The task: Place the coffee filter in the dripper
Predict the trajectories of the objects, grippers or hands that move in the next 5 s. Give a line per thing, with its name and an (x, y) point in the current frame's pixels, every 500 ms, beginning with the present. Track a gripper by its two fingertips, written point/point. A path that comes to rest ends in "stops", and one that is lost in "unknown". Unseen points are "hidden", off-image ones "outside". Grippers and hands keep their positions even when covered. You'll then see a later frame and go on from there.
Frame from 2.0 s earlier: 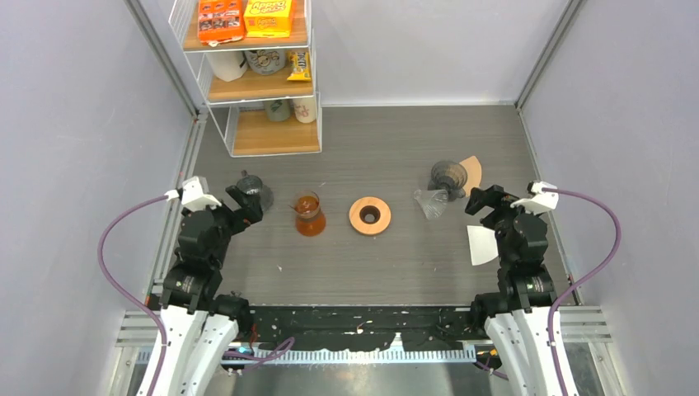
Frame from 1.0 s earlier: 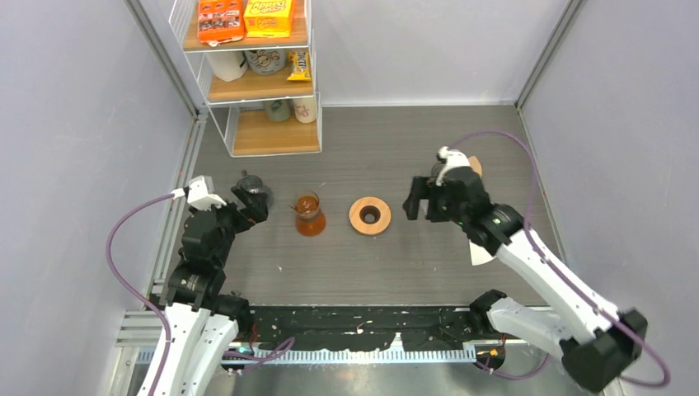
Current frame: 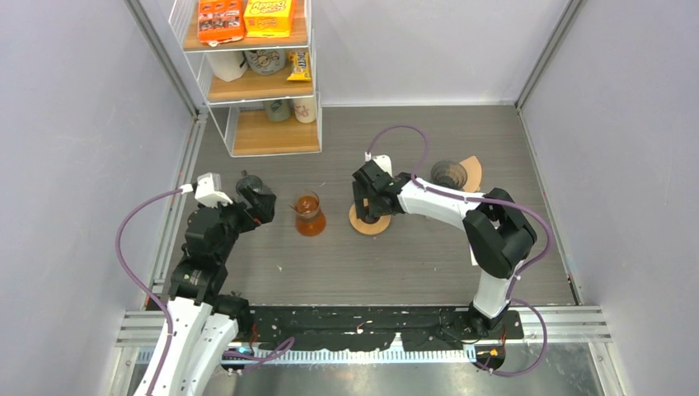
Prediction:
wooden ring holder: (370, 216) (369, 216) (368, 213) (367, 214) (356, 201) (317, 192) (305, 194) stops
robot's right gripper: (365, 211)/(396, 207) (368, 211)/(397, 210) (369, 211)/(392, 210) (374, 214)/(389, 213) (362, 200)/(377, 199) (317, 186)/(333, 182) (308, 193)/(323, 189) (311, 195)/(325, 191) (310, 197)/(325, 192) (303, 196)/(327, 188) (311, 183)/(342, 172)

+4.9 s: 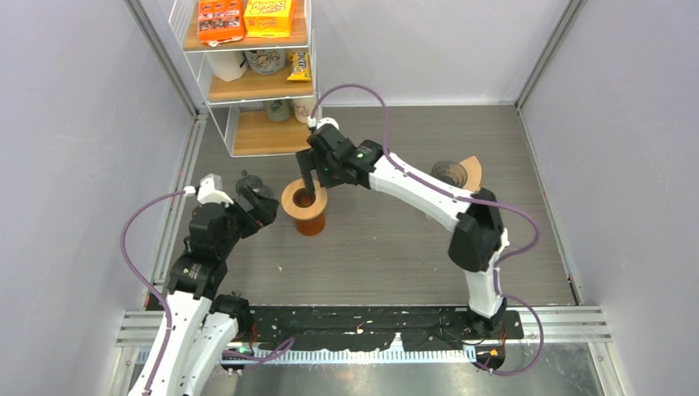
clear glass dripper: (431, 202) (431, 202) (431, 202) (431, 202) (431, 202) hidden hidden hidden (374, 219) stops
robot's left gripper: (251, 214)/(276, 201) (257, 210)/(281, 199) (258, 211)/(283, 200) (259, 211)/(284, 200) (262, 211)/(286, 201) (261, 210)/(286, 201) (263, 210)/(286, 201) (275, 201)/(298, 194) (319, 191)/(345, 190) (345, 201)/(368, 204) (360, 207)/(375, 210)
robot's right gripper: (308, 185)/(338, 175) (413, 172)/(445, 176) (432, 192)/(462, 201) (415, 190)/(443, 199) (415, 193)/(431, 200) (422, 196)/(427, 198) (424, 195)/(427, 195) (387, 207)/(388, 205) (380, 234)/(379, 231) (385, 232)/(383, 229) (385, 231)/(384, 228)

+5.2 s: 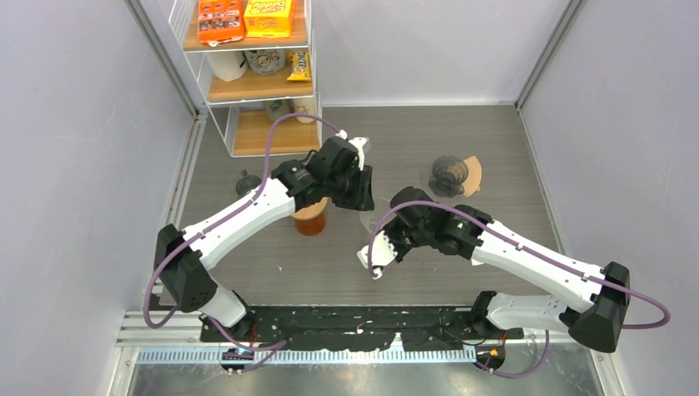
clear glass dripper: (378, 218) (377, 216) (374, 213) (362, 204) (317, 191) (305, 186) stops
robot's left gripper: (364, 205)/(374, 207) (369, 209)/(369, 209) (367, 207)/(367, 208) (354, 198)/(355, 198) (302, 187)/(303, 187) (291, 183)/(291, 183) (292, 184)/(292, 184) stops
robot's right gripper: (386, 230)/(384, 227) (387, 229)/(384, 223) (393, 233)/(379, 202) (398, 192)/(426, 161) (426, 180)/(461, 184) (416, 201)/(449, 201) (412, 204)/(445, 202) (412, 204)/(445, 202) (401, 204)/(432, 201) (350, 189)/(379, 181) (306, 178)/(334, 171)

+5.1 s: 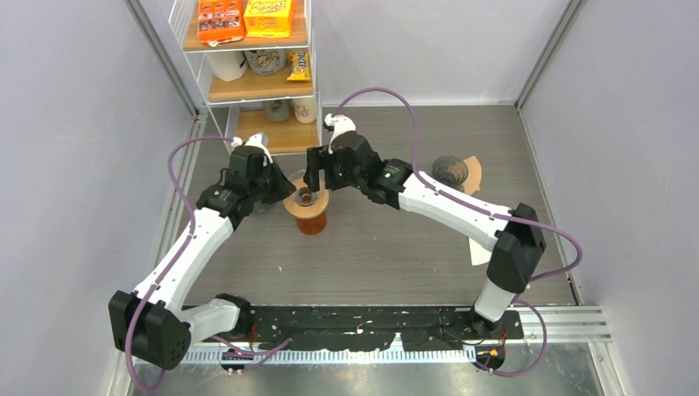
robot's left gripper: (293, 189)/(294, 189) (293, 189)/(294, 189) (292, 189)/(293, 189) (293, 189)/(293, 188) (294, 188)/(294, 188) (293, 190)/(294, 190) (293, 188)/(293, 188) (294, 191)/(294, 190) (291, 194)/(297, 193) (277, 192)/(303, 186) (253, 180)/(285, 173)
robot's right gripper: (306, 179)/(332, 172) (306, 184)/(319, 180) (314, 182)/(316, 181) (314, 182)/(316, 182) (316, 184)/(318, 184) (316, 186)/(318, 185) (315, 183)/(317, 182) (317, 185)/(319, 184) (314, 189)/(318, 188) (309, 196)/(326, 190) (323, 169)/(356, 158)

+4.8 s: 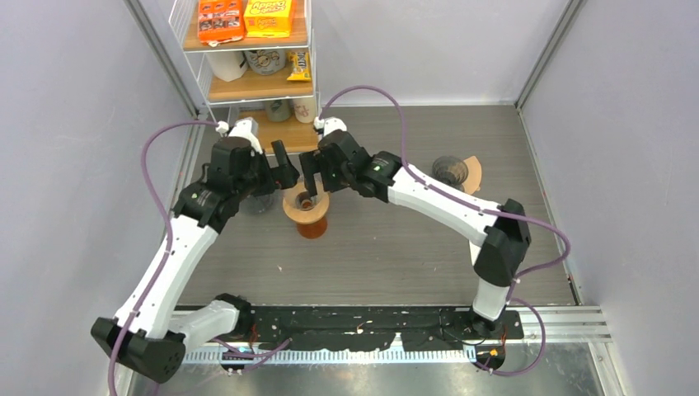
white paper coffee filter: (485, 244) (485, 244) (485, 244) (485, 244) (485, 243) (482, 239) (475, 233) (452, 227) (408, 222) (394, 218) (392, 215)
robot's left gripper: (265, 180)/(297, 172) (242, 199)/(273, 193) (265, 195)/(293, 199) (262, 196)/(291, 201) (258, 196)/(287, 199) (255, 195)/(285, 198) (255, 195)/(285, 198) (273, 196)/(299, 204) (351, 209)/(366, 226) (377, 211)/(391, 228) (383, 217)/(392, 231)
robot's right gripper: (307, 185)/(338, 174) (390, 171)/(425, 169) (465, 201)/(496, 217) (483, 224)/(510, 245) (476, 228)/(502, 248) (481, 227)/(498, 241) (480, 229)/(484, 232) (455, 214)/(459, 216) (394, 217)/(398, 215) (384, 217)/(387, 215) (383, 212)/(386, 210)

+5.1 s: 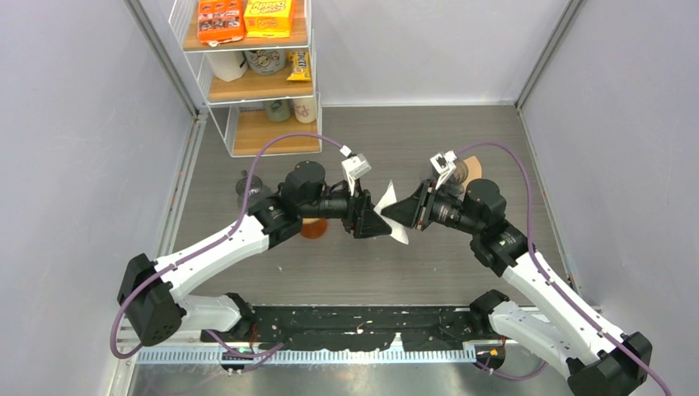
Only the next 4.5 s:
white paper coffee filter: (392, 214) (397, 212) (395, 218) (386, 233) (378, 248) (380, 250) (382, 252) (385, 252) stops
robot's left gripper: (384, 218)/(392, 230) (390, 221)/(392, 225) (385, 228)/(385, 228) (373, 248)/(372, 248) (367, 253)/(367, 253) (369, 252)/(369, 253) (372, 251)/(372, 252) (375, 247)/(375, 248) (380, 244)/(380, 244) (380, 240)/(380, 240)
robot's right gripper: (383, 211)/(386, 209) (382, 208)/(385, 207) (391, 210)/(406, 204) (405, 226)/(424, 212) (395, 252)/(410, 234) (391, 260)/(396, 234) (390, 262)/(392, 234) (392, 270)/(394, 241) (388, 265)/(388, 236) (387, 258)/(391, 242)

